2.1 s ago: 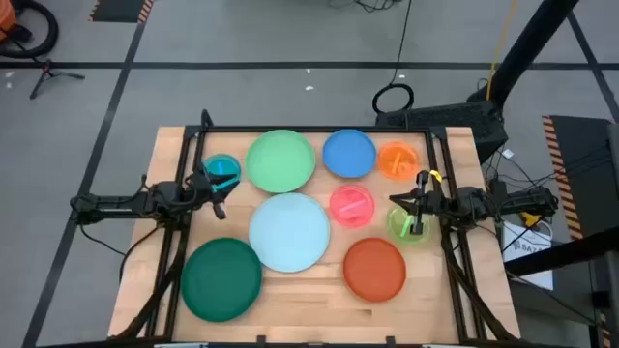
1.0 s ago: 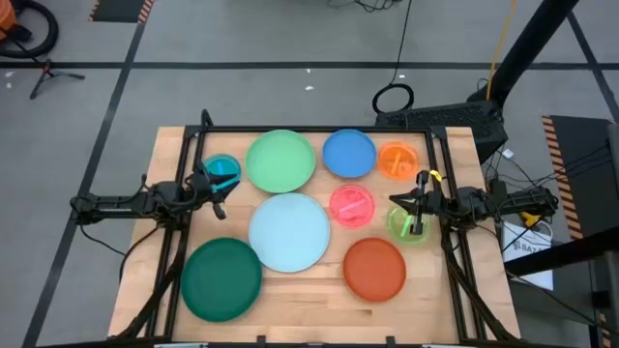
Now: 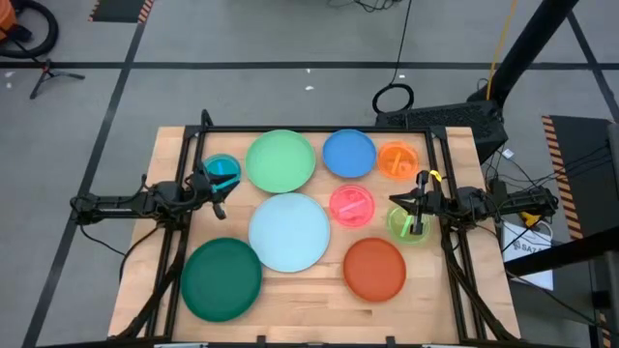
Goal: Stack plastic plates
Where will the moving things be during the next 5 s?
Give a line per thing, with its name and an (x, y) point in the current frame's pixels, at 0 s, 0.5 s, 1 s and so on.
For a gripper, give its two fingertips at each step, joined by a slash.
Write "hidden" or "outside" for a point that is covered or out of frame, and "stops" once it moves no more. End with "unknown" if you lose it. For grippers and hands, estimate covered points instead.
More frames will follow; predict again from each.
robot's left gripper: (237, 176)/(239, 182) (237, 176)/(239, 182) (237, 176)/(239, 182) (235, 173)/(238, 179) (234, 171)/(237, 178) (234, 171)/(237, 177) (231, 166)/(235, 173) stops
robot's right gripper: (389, 200)/(389, 199) (389, 200)/(389, 199) (392, 196)/(392, 195) (397, 184)/(397, 183) (367, 162)/(367, 162) (337, 140)/(337, 139) (306, 128)/(307, 128) (306, 134)/(308, 133) (302, 138)/(310, 134) (298, 129)/(306, 125) (301, 137)/(309, 133)

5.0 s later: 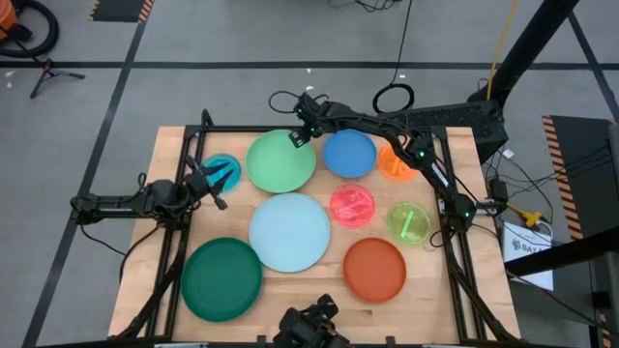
light green plate: (280, 161) (280, 161) (279, 160) (277, 154) (277, 164) (282, 199) (286, 234) (288, 231) stops
robot's right gripper: (301, 137)/(309, 133) (301, 142)/(307, 138) (301, 141)/(302, 140) (300, 133)/(300, 133) (299, 128)/(299, 128) (298, 168)/(298, 168) (293, 194)/(294, 194) (296, 195)/(296, 195) (296, 190)/(297, 189) (295, 193)/(298, 187) (299, 206)/(300, 198)

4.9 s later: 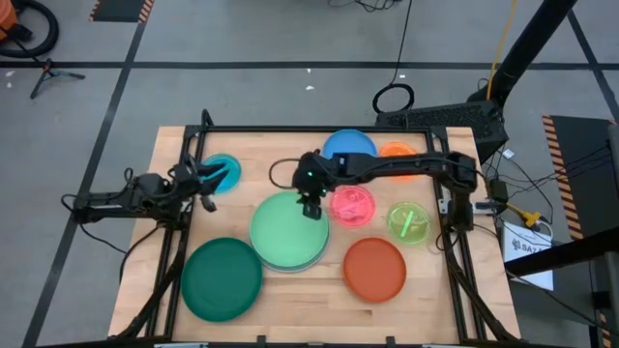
robot's left gripper: (226, 165)/(229, 171) (231, 174)/(233, 180) (252, 203)/(252, 208) (232, 211)/(234, 217) (220, 223)/(221, 229) (223, 229)/(223, 236) (224, 226)/(225, 236) (226, 227)/(226, 240) (226, 233)/(227, 244) (228, 236)/(228, 247) (226, 244)/(226, 246)
robot's right gripper: (297, 202)/(298, 194) (315, 212)/(315, 204) (336, 201)/(336, 192) (340, 198)/(340, 188) stops

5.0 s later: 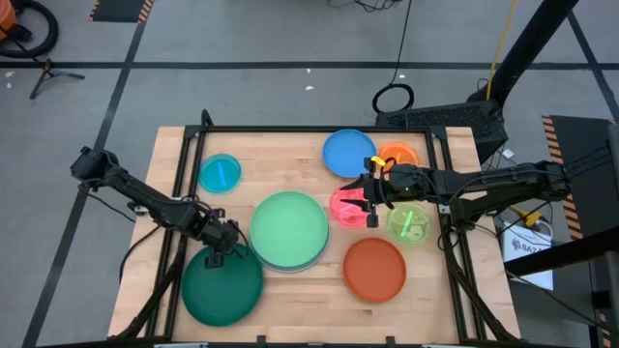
dark green plate: (222, 283) (225, 293) (240, 293) (266, 269) (275, 248) (284, 228) (286, 224) (289, 228) stops
robot's left gripper: (226, 244)/(226, 246) (226, 252)/(225, 253) (240, 252)/(240, 253) (257, 221)/(257, 221) (260, 191)/(260, 191) (263, 195)/(263, 195) (262, 194)/(263, 195) (261, 194)/(264, 197) (265, 195)/(268, 202) (277, 192)/(279, 202) (246, 159)/(252, 167)
robot's right gripper: (340, 199)/(340, 189) (340, 199)/(340, 189) (340, 199)/(340, 189) (341, 200)/(341, 190) (342, 198)/(342, 188) (343, 195)/(343, 186) (343, 195)/(343, 186) (343, 195)/(343, 186) (343, 195)/(343, 186) (341, 184)/(344, 176) (323, 179)/(326, 171)

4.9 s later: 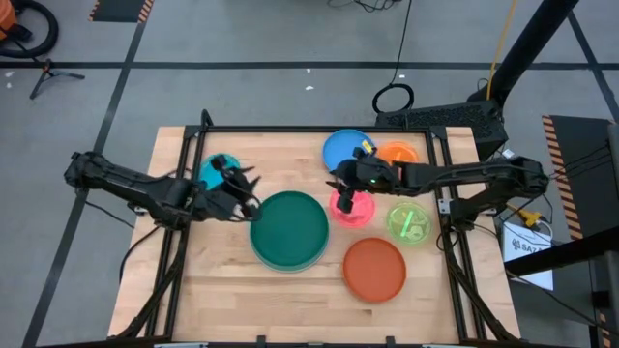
small blue plate: (349, 154) (349, 154) (349, 154) (349, 154) (349, 154) (348, 151) (324, 153) (299, 192) (292, 220) (289, 227) (290, 228)
robot's left gripper: (254, 166)/(260, 174) (216, 146)/(224, 152) stops
robot's right gripper: (326, 181)/(329, 173) (320, 173)/(323, 166) (325, 168)/(330, 162) (326, 171)/(330, 165) (332, 175)/(335, 169) (334, 172)/(334, 171) (319, 176)/(319, 176) (300, 220)/(300, 220) (300, 251)/(300, 250) stops

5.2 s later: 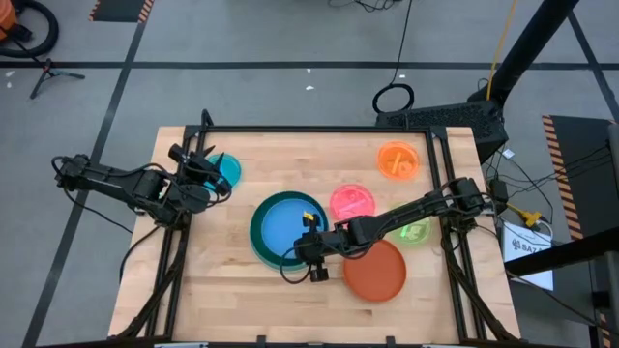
rust orange plate: (374, 270) (374, 270) (374, 270) (374, 270) (374, 270) (374, 270) (369, 270) (359, 266) (342, 247) (313, 223) (296, 217)
robot's right gripper: (297, 255)/(296, 248) (325, 248)/(324, 241) (353, 258)/(352, 250) (375, 243)/(377, 236) (376, 241)/(379, 231) (371, 239)/(374, 230) (368, 241)/(369, 238) (368, 240)/(368, 240) (355, 216)/(355, 216) (325, 192)/(325, 192) (309, 192)/(309, 192)

